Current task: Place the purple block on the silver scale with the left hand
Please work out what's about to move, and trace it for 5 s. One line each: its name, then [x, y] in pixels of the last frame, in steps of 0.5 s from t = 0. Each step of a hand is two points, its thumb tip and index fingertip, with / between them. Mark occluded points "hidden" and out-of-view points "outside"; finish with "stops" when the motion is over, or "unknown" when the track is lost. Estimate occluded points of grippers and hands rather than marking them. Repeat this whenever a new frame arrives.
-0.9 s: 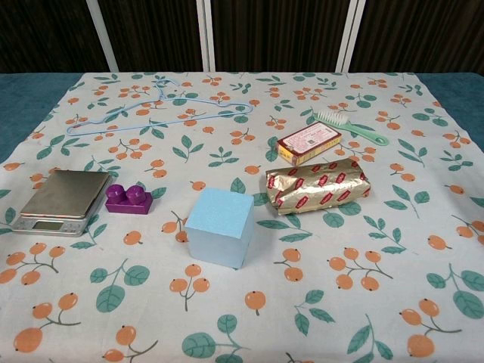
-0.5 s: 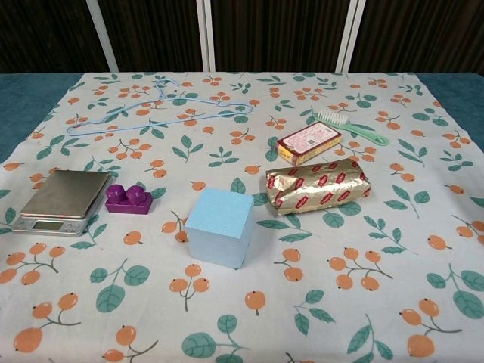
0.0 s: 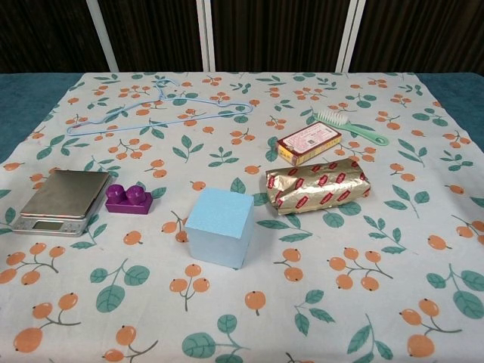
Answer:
purple toy block: [129, 200] [129, 200] [129, 200] [129, 200] [129, 200] [129, 202] [117, 180] [51, 163] [46, 172] [56, 182] [58, 184]
left robot hand: outside outside [85, 223]/[125, 163] [121, 231]/[150, 184] [122, 221]/[144, 184] [131, 220]/[146, 191] [121, 197]/[134, 171] [57, 180]/[70, 156] [52, 189]/[65, 165] [57, 197]/[77, 171] [61, 183]/[91, 143]

